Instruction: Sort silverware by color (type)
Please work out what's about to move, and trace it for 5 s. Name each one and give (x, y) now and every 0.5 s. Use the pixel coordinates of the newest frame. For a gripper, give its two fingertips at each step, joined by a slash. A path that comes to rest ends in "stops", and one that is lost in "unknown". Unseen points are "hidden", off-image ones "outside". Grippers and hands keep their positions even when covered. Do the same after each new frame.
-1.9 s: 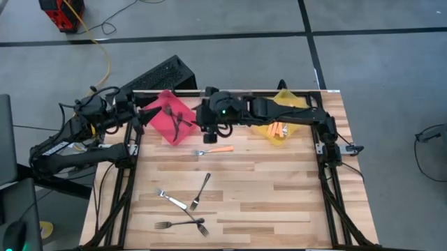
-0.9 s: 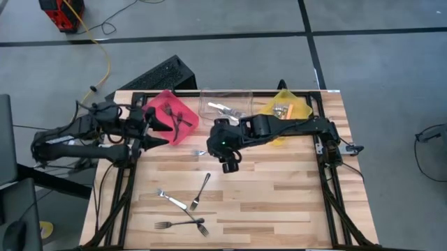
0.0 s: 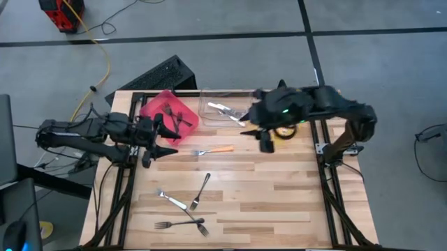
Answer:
robot's left gripper: (181, 138)/(178, 150) (184, 147)/(182, 160) (187, 166)/(184, 179) (196, 166)/(196, 179) (199, 166)/(199, 180) (201, 165)/(202, 179) (204, 162)/(205, 175) (204, 159)/(206, 172) (203, 150)/(207, 162) (211, 147)/(214, 158) (216, 145)/(217, 156)
robot's right gripper: (242, 134)/(241, 122) (278, 118)/(277, 105) (284, 128)/(285, 117) (281, 133)/(282, 123) (291, 126)/(293, 116) (294, 126)/(295, 116) (300, 125)/(300, 116) (289, 126)/(290, 118) (286, 129)/(288, 121) stops

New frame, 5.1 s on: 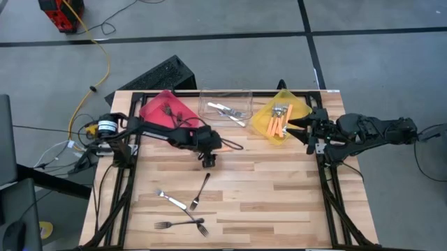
orange-handled fork: (213, 151) (213, 151) (213, 151) (218, 139) (225, 124) (231, 109) stops
robot's left gripper: (215, 143)/(216, 154) (210, 145)/(211, 155) (208, 151)/(208, 154) (210, 152)/(210, 152) (222, 129)/(222, 130) (227, 115)/(227, 115) stops
robot's right gripper: (286, 130)/(288, 122) (286, 127)/(289, 119) (286, 124)/(289, 117) (286, 123)/(289, 116) (282, 124)/(285, 117) (267, 120)/(273, 113) (245, 125)/(251, 115) (236, 117)/(242, 107) (224, 114)/(230, 103) (226, 109)/(231, 101) (227, 106)/(228, 104)

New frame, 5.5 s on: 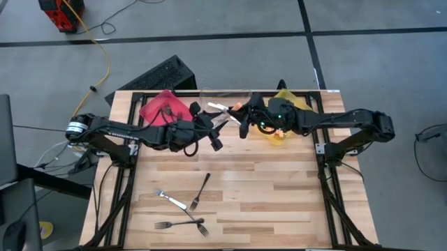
orange-handled fork: (230, 112) (251, 109) (272, 105) (284, 104) (284, 105) (283, 107) (282, 109) (277, 112) (273, 114) stops
robot's left gripper: (223, 114)/(227, 121) (213, 112)/(219, 122) (202, 107)/(208, 116) (202, 107)/(208, 116) (200, 103)/(207, 112) (200, 103)/(207, 112) (200, 103)/(207, 112) (200, 106)/(206, 115) (200, 111)/(206, 120) (198, 146)/(198, 156) (184, 185)/(180, 196)
robot's right gripper: (228, 109)/(229, 107) (244, 100)/(245, 99) (282, 92)/(283, 92) (283, 102)/(284, 103) (281, 104)/(282, 104) (279, 104)/(284, 105) (279, 102)/(285, 102) (285, 104)/(292, 102) (288, 102)/(295, 99) (291, 87)/(298, 83) (282, 93)/(289, 88)

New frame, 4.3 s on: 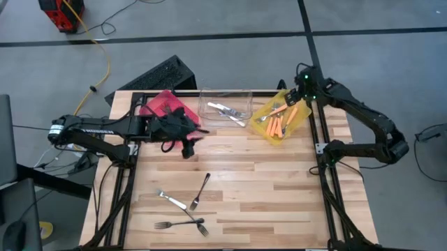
robot's left gripper: (200, 127)/(203, 137) (189, 173)/(186, 184) (180, 195)/(176, 206) (176, 200)/(172, 211) (170, 196)/(165, 207) (174, 198)/(169, 208) (174, 194)/(170, 203) (177, 195)/(174, 204) (176, 198)/(175, 202) (177, 199)/(177, 201) (179, 200)/(179, 201)
robot's right gripper: (290, 93)/(298, 89) (285, 90)/(292, 86) (276, 97)/(282, 93) (265, 114)/(270, 108) (259, 118)/(264, 113) (257, 122)/(263, 118) (257, 123)/(263, 118) (257, 122)/(263, 118) (257, 122)/(263, 118) (255, 120)/(261, 117) (249, 116)/(254, 111)

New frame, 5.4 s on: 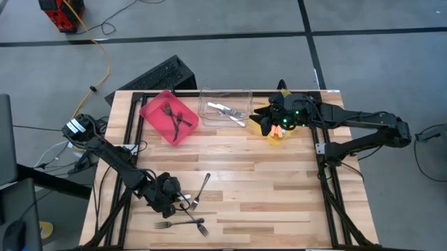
white-handled fork: (175, 200) (180, 192) (186, 156) (195, 125) (199, 116) (204, 107) (210, 104) (217, 103) (223, 102) (217, 91) (208, 91)
robot's left gripper: (179, 198)/(179, 200) (184, 189)/(185, 190) (189, 153)/(189, 155) (195, 124)/(196, 124) (201, 110)/(202, 110) (203, 103)/(204, 104) (212, 99)/(212, 100) (224, 96)/(224, 98) (227, 100)/(228, 101) (222, 89)/(223, 91) (210, 88)/(211, 89)
robot's right gripper: (249, 116)/(254, 111) (249, 116)/(254, 111) (248, 115)/(253, 109) (248, 113)/(252, 108) (244, 116)/(249, 111) (241, 118)/(246, 113) (241, 118)/(246, 113) (241, 118)/(246, 113) (242, 120)/(247, 115) (236, 118)/(241, 112) (223, 104)/(229, 97)

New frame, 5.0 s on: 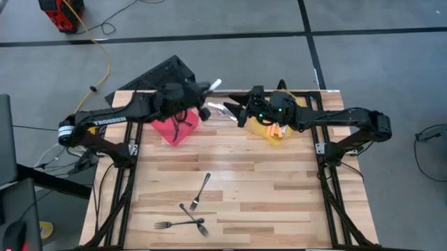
white-handled fork: (208, 91) (211, 98) (212, 99) (215, 100) (218, 102) (220, 101) (223, 100) (226, 102) (228, 104) (230, 106) (230, 108)
robot's left gripper: (210, 88)/(211, 89) (214, 95)/(214, 96) (215, 98)/(216, 99) (220, 97)/(220, 98) (222, 98)/(223, 100) (225, 101)/(226, 102) (223, 100)/(223, 100) (189, 82)/(192, 86) (183, 88)/(186, 91) stops
robot's right gripper: (223, 104)/(229, 97) (224, 99)/(230, 92) (224, 96)/(231, 88) (225, 92)/(232, 84) (226, 90)/(233, 83) (227, 92)/(229, 89) (228, 92)/(229, 91) (232, 81)/(233, 81) (225, 88)/(226, 88) (227, 94)/(228, 94) (224, 99)/(226, 98)

